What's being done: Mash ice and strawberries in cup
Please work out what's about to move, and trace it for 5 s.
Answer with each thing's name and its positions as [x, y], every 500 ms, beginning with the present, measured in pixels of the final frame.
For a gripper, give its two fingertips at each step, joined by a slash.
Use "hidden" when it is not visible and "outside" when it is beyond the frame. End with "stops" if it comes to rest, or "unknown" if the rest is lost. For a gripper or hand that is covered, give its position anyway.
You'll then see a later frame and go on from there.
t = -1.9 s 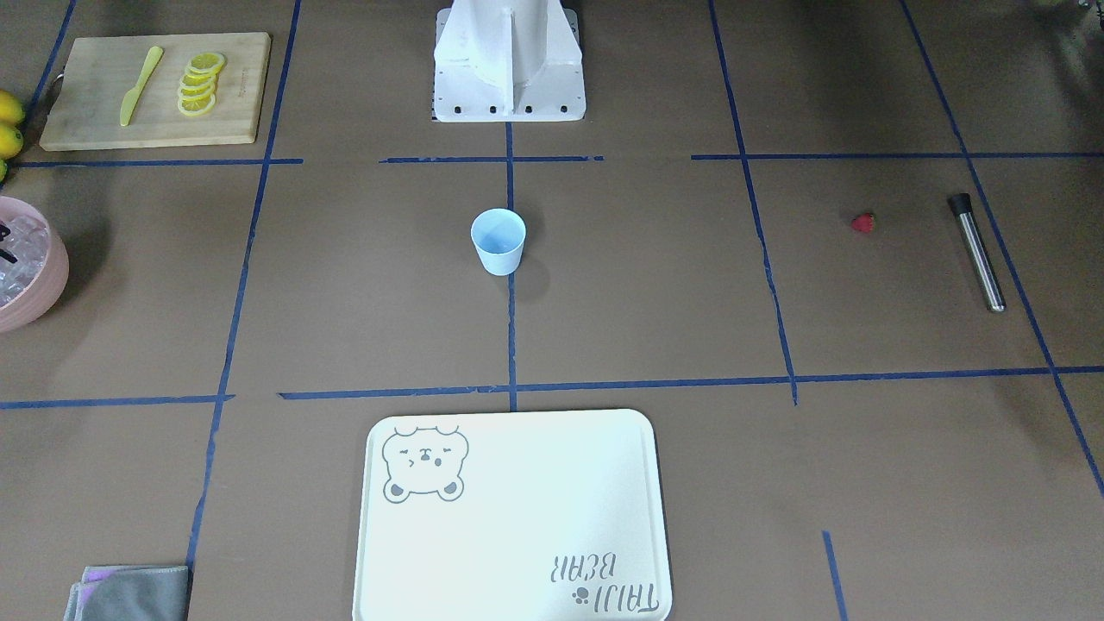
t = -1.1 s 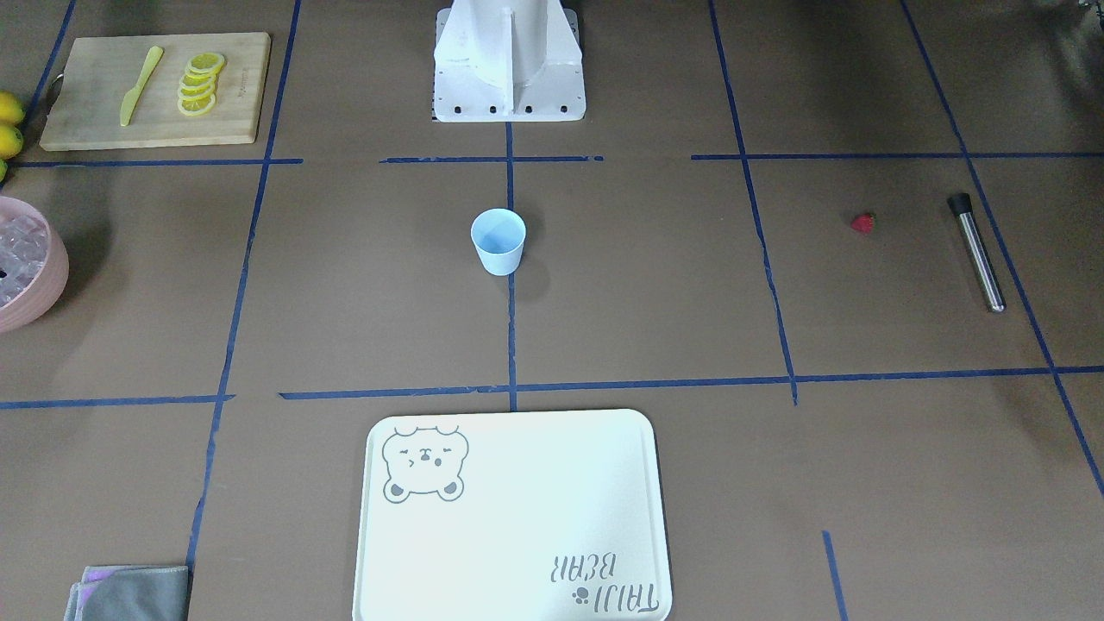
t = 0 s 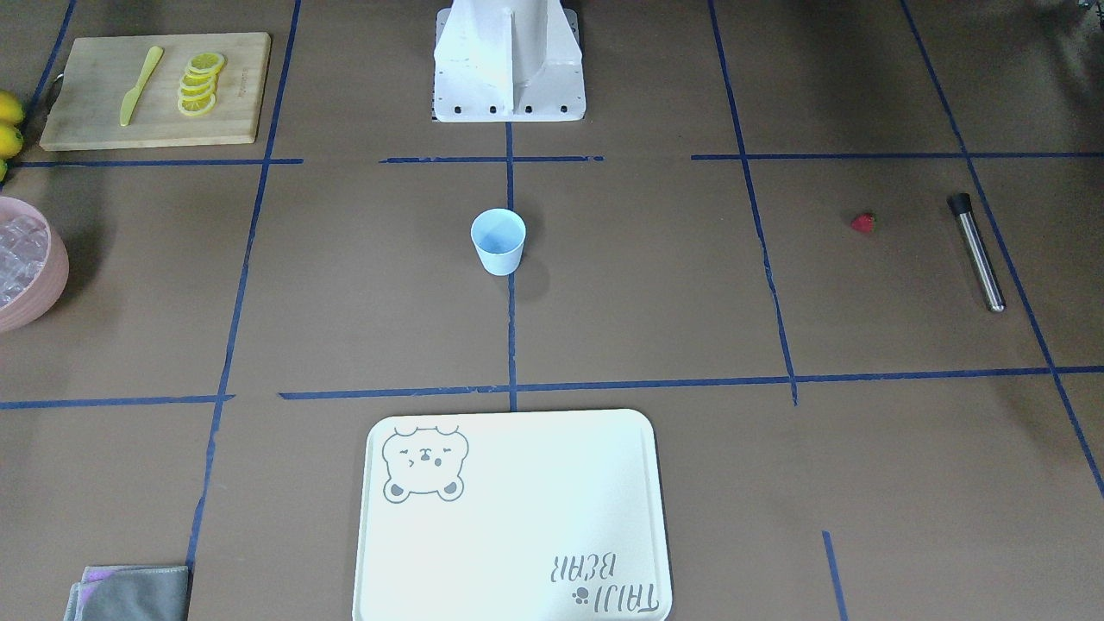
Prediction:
clear ice cube: hidden hidden [126, 283] [245, 261] [365, 238] [428, 230] [480, 225] [499, 228] [498, 237] [497, 245] [497, 247]
robot's right gripper: outside outside [111, 288]/[85, 296] [259, 262]/[234, 269] [373, 243]/[350, 247] [471, 231]/[449, 233] [511, 232]/[489, 233] [504, 229]/[483, 229] [522, 222]/[466, 222] [519, 215]/[453, 215] [422, 223]/[351, 231]

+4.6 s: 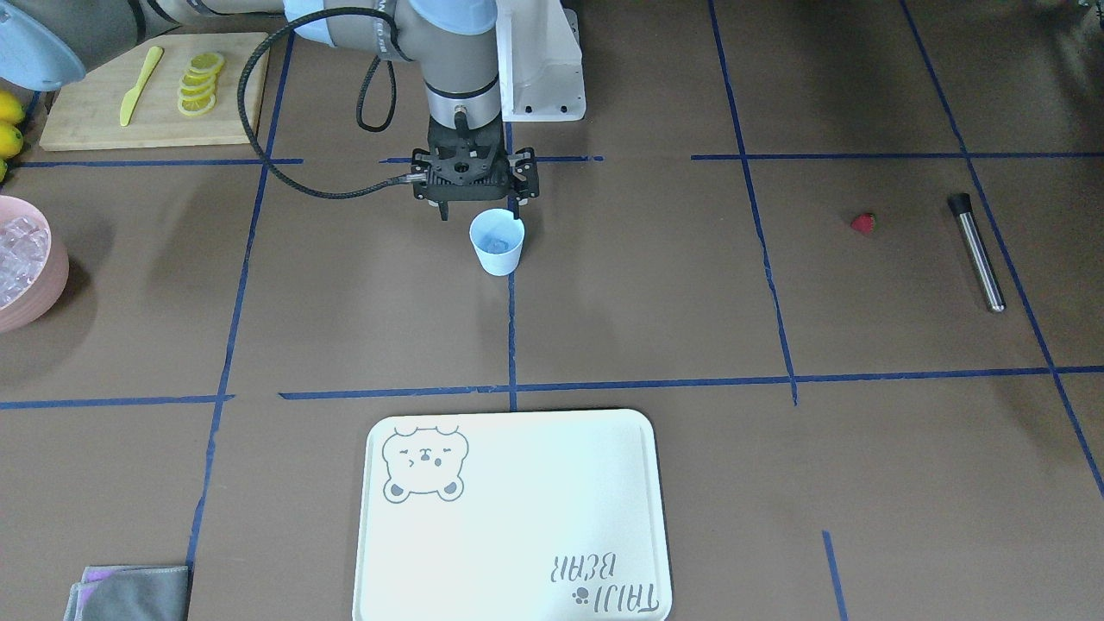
robot's right gripper: [513, 216]/[446, 217] [396, 224]/[324, 234] [221, 232]/[143, 250] [84, 224]/[3, 240] outside outside outside outside outside outside outside

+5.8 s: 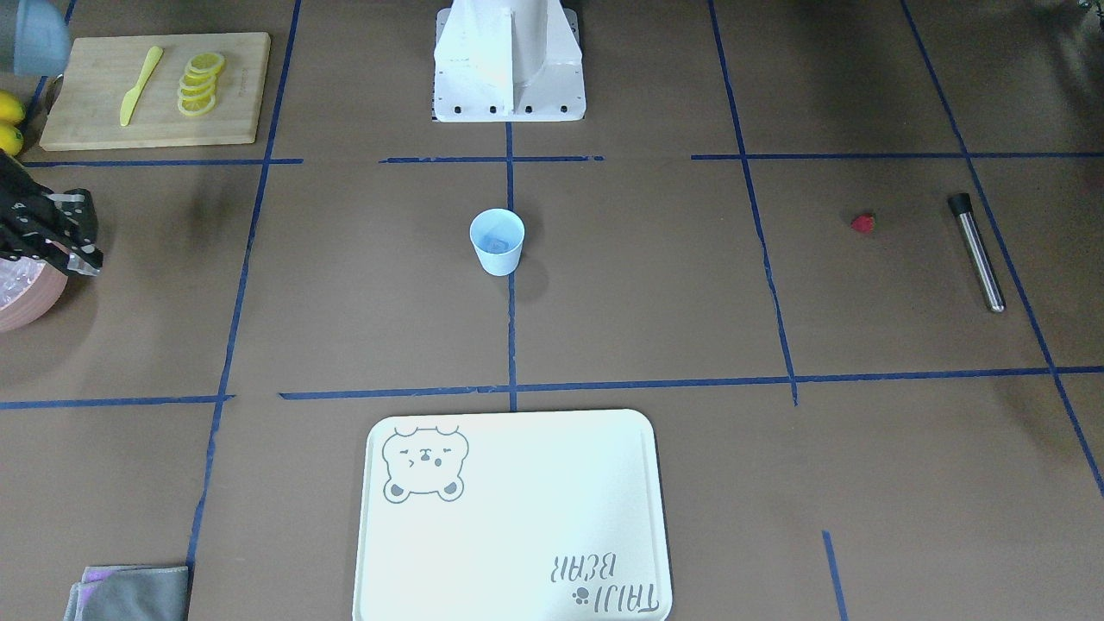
clear ice cube: [83, 264] [250, 245] [342, 235] [424, 226] [497, 219] [496, 233] [495, 245] stops
robot's right gripper: [67, 266]/[41, 272] [237, 253]/[212, 259] [400, 233]/[377, 235] [485, 225]/[464, 224] [504, 222]/[481, 221] [521, 218]/[465, 216] [518, 222]/[452, 220] [414, 233]/[343, 236] [209, 233]/[127, 246] [9, 210]/outside outside

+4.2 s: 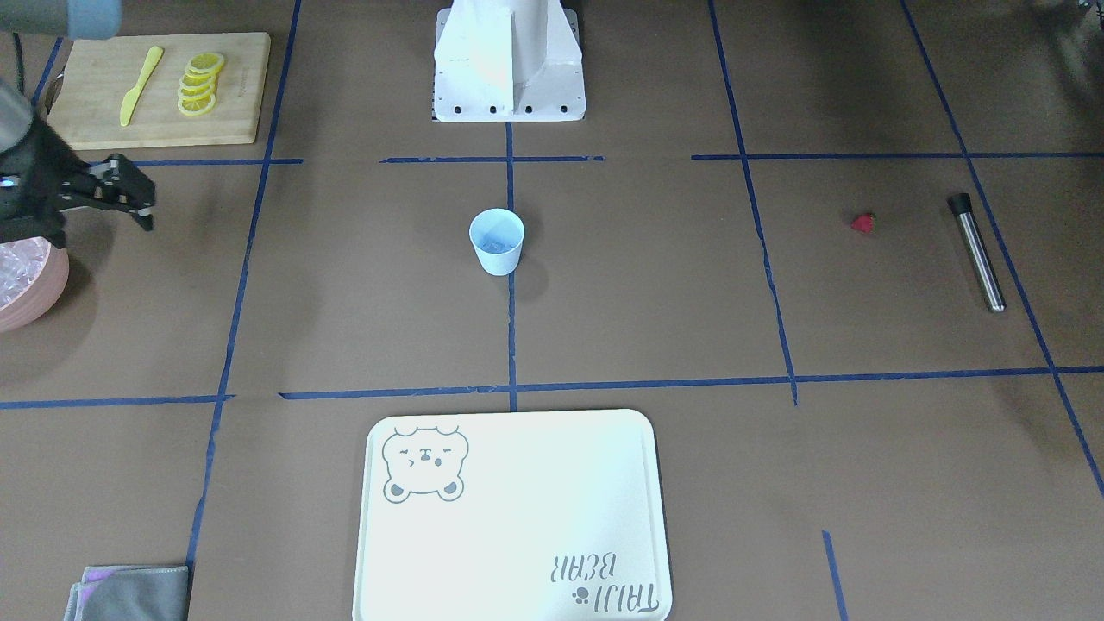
robot's right gripper: [136, 229]/[50, 245] outside outside outside outside outside outside outside outside [16, 262]/outside [223, 251]/[200, 252]

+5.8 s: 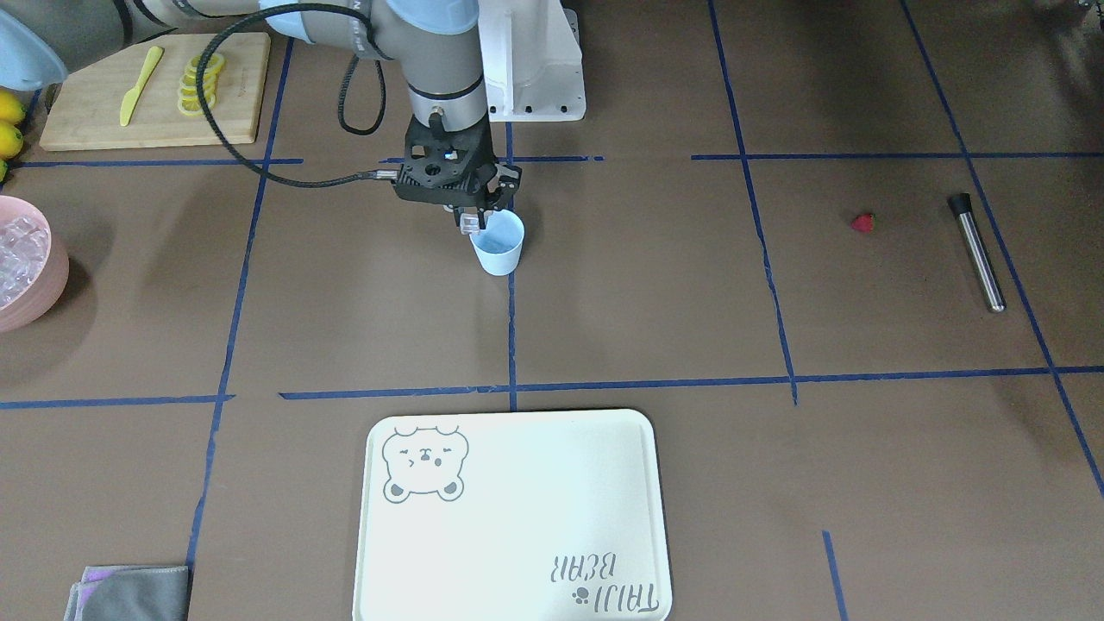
clear ice cube: [469, 223] [494, 219] [498, 233] stops
robot's right gripper: [475, 228]/[455, 225] [504, 224]/[485, 221] [514, 220]/[473, 215] [517, 229]/[450, 221] [419, 285]/[342, 282] [155, 316]/[62, 329] outside outside outside outside outside

